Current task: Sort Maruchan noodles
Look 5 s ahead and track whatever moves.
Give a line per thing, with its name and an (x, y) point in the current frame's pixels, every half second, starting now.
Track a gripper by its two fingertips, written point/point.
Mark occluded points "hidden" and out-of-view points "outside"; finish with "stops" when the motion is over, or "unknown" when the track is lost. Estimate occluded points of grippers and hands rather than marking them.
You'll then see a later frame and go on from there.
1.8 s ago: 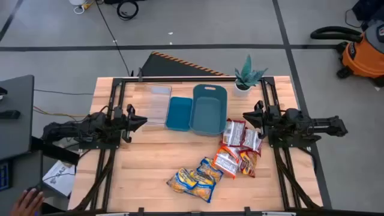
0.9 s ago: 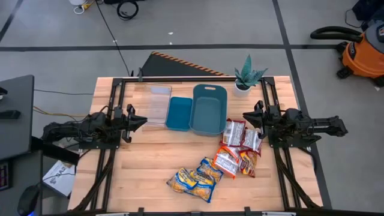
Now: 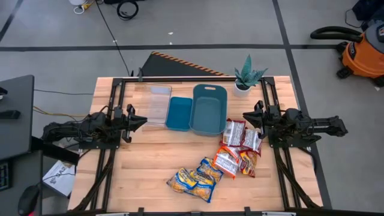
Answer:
robot's left gripper: (147, 119)/(147, 120) (147, 119)/(147, 120) (147, 119)/(147, 120) (147, 119)/(147, 120) (144, 114)/(144, 116) (138, 104)/(138, 106) (144, 106)/(145, 108) (151, 115)/(151, 117) (152, 111)/(153, 117) stops
robot's right gripper: (243, 116)/(243, 114) (243, 116)/(243, 114) (243, 116)/(243, 114) (243, 116)/(243, 114) (244, 112)/(244, 110) (244, 115)/(244, 113) (236, 114)/(237, 113) (230, 124)/(231, 122) (245, 135)/(246, 132) (252, 150)/(254, 144) (250, 150)/(253, 144)

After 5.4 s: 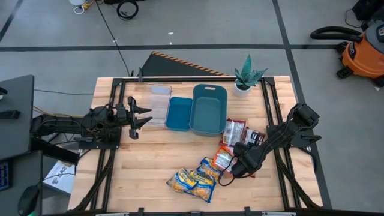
dark red noodle packet: (254, 140) (254, 139) hidden (234, 116) (215, 101) (206, 99) (207, 110) (208, 121) stops
robot's right gripper: (251, 148)/(252, 148) (257, 138)/(257, 138) (248, 127)/(248, 127) (240, 113)/(240, 113) (218, 100)/(218, 100) (210, 91)/(210, 90) (210, 100)/(210, 99) (215, 118)/(216, 114) (237, 128)/(238, 123) (248, 127)/(248, 122) (242, 127)/(241, 122)

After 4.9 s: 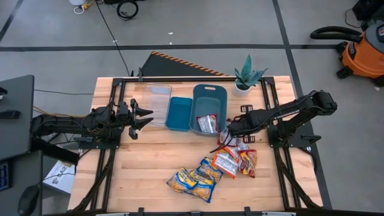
dark red noodle packet: (231, 133) (231, 132) (236, 120) (227, 103) (211, 97) (206, 102) (208, 103) (210, 104) stops
dark red noodle packet: (233, 131) (234, 130) (239, 124) stops
robot's right gripper: (243, 126)/(243, 121) (242, 126)/(242, 126) (244, 111)/(244, 111) (233, 95)/(234, 95) (216, 88)/(216, 88) (208, 96)/(208, 95) (217, 102)/(218, 99) (222, 104)/(224, 100) (237, 119)/(239, 115) (246, 116)/(248, 112) (239, 121)/(241, 117)

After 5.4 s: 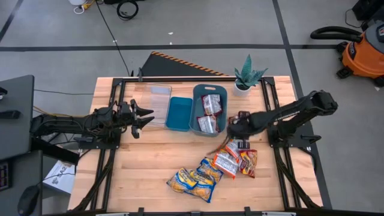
dark red noodle packet: (242, 124) (242, 124) (243, 122) (242, 121) (238, 116) (229, 105) (216, 102) (210, 103) stops
robot's right gripper: (238, 134)/(238, 129) (235, 138)/(234, 133) (235, 133)/(235, 131) (235, 129)/(235, 129) (236, 116)/(236, 116) (227, 99)/(227, 99) (218, 92)/(219, 92) (211, 103)/(211, 103) (202, 105)/(202, 102) (210, 119)/(210, 113) (228, 147)/(228, 141)

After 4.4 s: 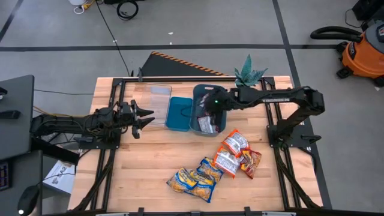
red and yellow noodle packet: (250, 163) (250, 163) (250, 163) (250, 163) (250, 163) (239, 150) (220, 129) (202, 107) (200, 112) (198, 117) (197, 118)
robot's left gripper: (154, 112)/(155, 118) (154, 112)/(155, 118) (154, 112)/(155, 118) (154, 112)/(155, 118) (154, 112)/(155, 119) (154, 112)/(155, 118) (154, 112)/(155, 118) (154, 112)/(155, 118) (154, 112)/(155, 118) (154, 112)/(155, 118) (156, 123)/(155, 129)
robot's right gripper: (207, 112)/(207, 106) (225, 141)/(225, 135) (234, 165)/(236, 158) (238, 168)/(241, 161) (242, 166)/(242, 166) (240, 143)/(240, 143) (222, 110)/(222, 110) (199, 99)/(200, 99) (202, 111)/(202, 110) (213, 123)/(213, 122) (216, 132)/(216, 130)

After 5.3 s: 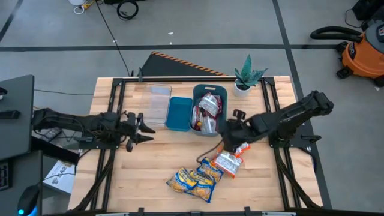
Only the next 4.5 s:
blue and yellow noodle packet: (182, 181) (182, 181) (182, 181) (182, 181) (182, 181) (182, 181) (183, 179) (186, 172) (188, 167) (188, 166)
robot's left gripper: (156, 133)/(154, 139) (163, 143)/(162, 150) (162, 158)/(161, 165) (166, 157)/(166, 164) (169, 170)/(166, 180) (173, 179)/(170, 191) (180, 182)/(178, 194) (179, 168)/(178, 179) (183, 158)/(182, 166) (184, 160)/(183, 164)
robot's right gripper: (224, 131)/(225, 129) (227, 131)/(227, 130) (221, 123)/(222, 122) (214, 123)/(214, 121) (215, 121)/(216, 119) (215, 121)/(216, 120) (216, 127)/(216, 125) stops

